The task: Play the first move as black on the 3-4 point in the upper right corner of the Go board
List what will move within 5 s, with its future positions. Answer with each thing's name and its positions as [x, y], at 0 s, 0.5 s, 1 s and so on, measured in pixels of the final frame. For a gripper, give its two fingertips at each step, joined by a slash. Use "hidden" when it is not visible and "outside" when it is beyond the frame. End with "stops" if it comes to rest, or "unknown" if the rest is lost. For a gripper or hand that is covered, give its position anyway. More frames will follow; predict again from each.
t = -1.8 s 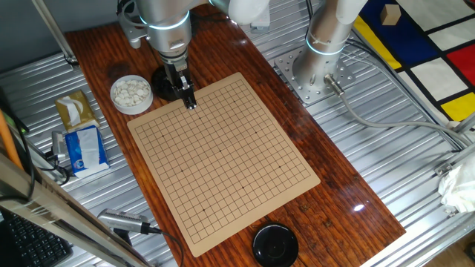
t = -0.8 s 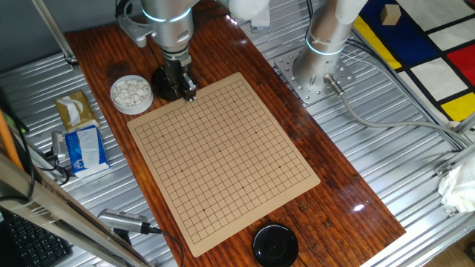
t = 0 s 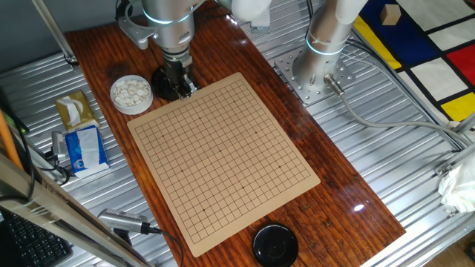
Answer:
gripper: [184, 98]/[184, 98] [184, 98]/[184, 98] [184, 89]/[184, 89] [177, 80]/[177, 80] [173, 74]/[173, 74] stops

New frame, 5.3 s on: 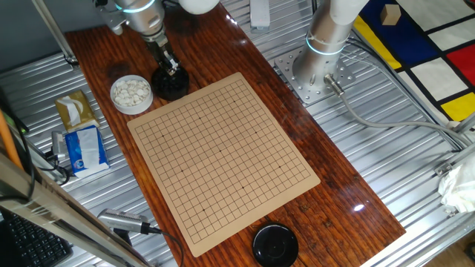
gripper: [171, 73]/[171, 73] [170, 71]/[170, 71] [174, 75]/[170, 73] [174, 78]/[170, 76] [173, 81]/[169, 78] [173, 82]/[169, 79] [173, 82]/[169, 80] [172, 81]/[171, 81] [171, 77]/[170, 77] [169, 74]/[168, 74] [167, 72]/[167, 71]

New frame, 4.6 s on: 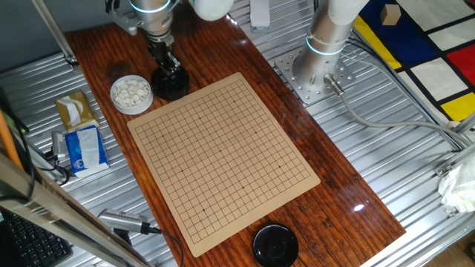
black Go stone: [169, 73] [168, 71] [166, 73] [164, 75] [160, 90] [157, 105] [159, 114] [161, 118] [159, 119] [156, 121] [155, 124]
gripper: [169, 74]/[168, 74] [167, 72]/[167, 71] [165, 70]/[165, 69] [163, 75]/[162, 75] [162, 89]/[162, 88] [157, 104]/[156, 103] [157, 114]/[156, 113] [158, 119]/[158, 118] [158, 119]/[158, 118] [154, 121]/[154, 120] [155, 125]/[155, 124]

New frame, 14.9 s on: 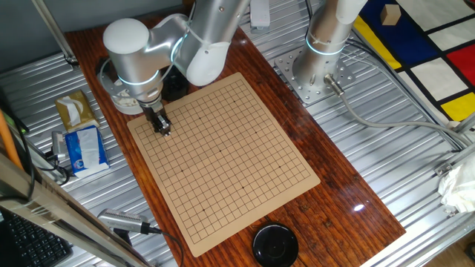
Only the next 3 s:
gripper: [164, 134]/[158, 127] [165, 135]/[158, 127] [165, 134]/[158, 127] [164, 133]/[157, 125] [160, 129]/[155, 123] stops

